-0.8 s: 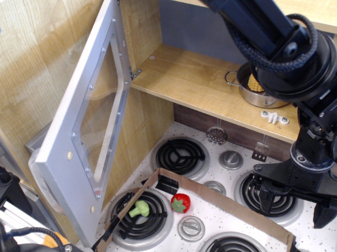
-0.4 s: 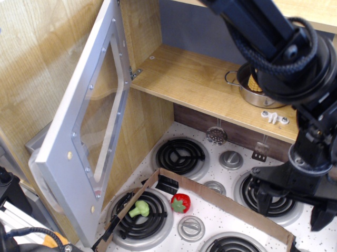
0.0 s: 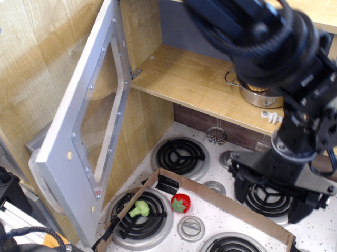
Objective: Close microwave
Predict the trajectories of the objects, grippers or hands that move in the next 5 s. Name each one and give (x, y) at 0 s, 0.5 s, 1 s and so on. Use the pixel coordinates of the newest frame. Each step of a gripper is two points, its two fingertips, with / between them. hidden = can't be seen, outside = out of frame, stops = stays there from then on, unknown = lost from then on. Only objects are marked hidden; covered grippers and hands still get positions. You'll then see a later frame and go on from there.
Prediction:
grey microwave door: (91, 120) (91, 120) (91, 120) (91, 120) (91, 120) (91, 120) (94, 121) (104, 122) (124, 122) (157, 113) (185, 100)
black robot gripper: (241, 202)/(293, 222) (202, 158)/(253, 185) (160, 121)/(204, 154) (111, 93)/(144, 131) (62, 65)/(84, 109) (36, 71)/(52, 115) (15, 82)/(26, 127) (33, 90)/(49, 131) (66, 98)/(86, 136) (116, 100)/(141, 135) (160, 94)/(188, 126)

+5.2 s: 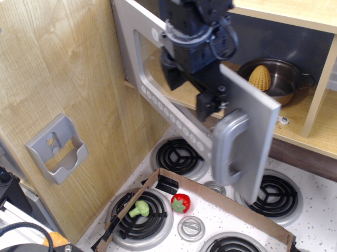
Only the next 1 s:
grey microwave door: (193, 96) (205, 84) (216, 72)
black robot gripper: (173, 89)/(202, 121) (198, 73)/(226, 105) (222, 58)/(250, 89)

